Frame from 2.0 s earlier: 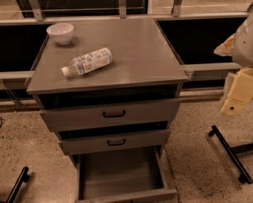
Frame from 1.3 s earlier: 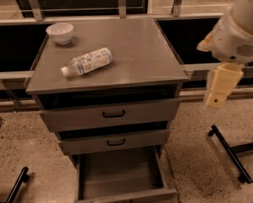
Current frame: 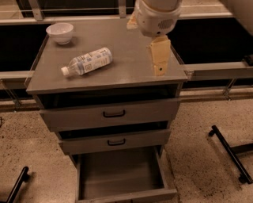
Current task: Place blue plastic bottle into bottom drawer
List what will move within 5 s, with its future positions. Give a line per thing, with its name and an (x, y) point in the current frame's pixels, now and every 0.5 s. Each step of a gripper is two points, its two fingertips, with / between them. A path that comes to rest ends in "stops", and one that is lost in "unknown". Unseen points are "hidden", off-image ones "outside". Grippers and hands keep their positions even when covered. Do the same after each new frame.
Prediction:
clear plastic bottle with white cap: (89, 62) (89, 62) (89, 62) (89, 62) (89, 62) (89, 62) (87, 62) (86, 63) (86, 63) (96, 55) (101, 55)
robot gripper with yellow fingers: (160, 77)/(128, 27) (134, 76)/(94, 44) (123, 73)/(81, 49) (120, 70)/(79, 49) (113, 66)/(75, 47) (106, 64)/(77, 45) (98, 67)/(84, 56) (96, 70)/(81, 57) (96, 70)/(81, 57) (105, 64)/(92, 49) (110, 66)/(99, 50)

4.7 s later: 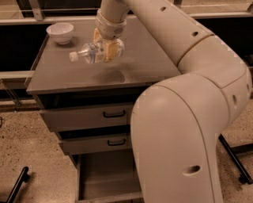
clear plastic bottle with white cap: (99, 52) (103, 57) (106, 62) (109, 74) (108, 101) (110, 113) (113, 129) (115, 142) (119, 145) (124, 151) (125, 152)
robot gripper with yellow fingers: (108, 62)/(96, 47) (111, 68)/(101, 51) (115, 73)/(105, 56) (116, 87)/(108, 68) (114, 115)/(108, 94) (115, 126)/(110, 106) (117, 141)/(112, 123) (117, 153)/(114, 136) (120, 156)/(118, 139) (126, 161)/(124, 145) (127, 163)/(125, 146)

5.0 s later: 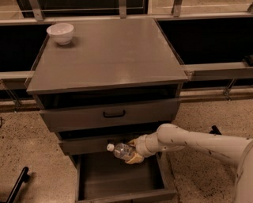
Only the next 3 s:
clear plastic bottle with white cap: (125, 152) (129, 156) (134, 162) (134, 171) (134, 174) (134, 177) (131, 184)
robot gripper with yellow fingers: (127, 163)/(125, 146) (132, 166)/(130, 150) (136, 170)/(133, 156) (136, 180)/(132, 165) (136, 183)/(132, 168) (137, 185)/(132, 166) (141, 191)/(132, 159)

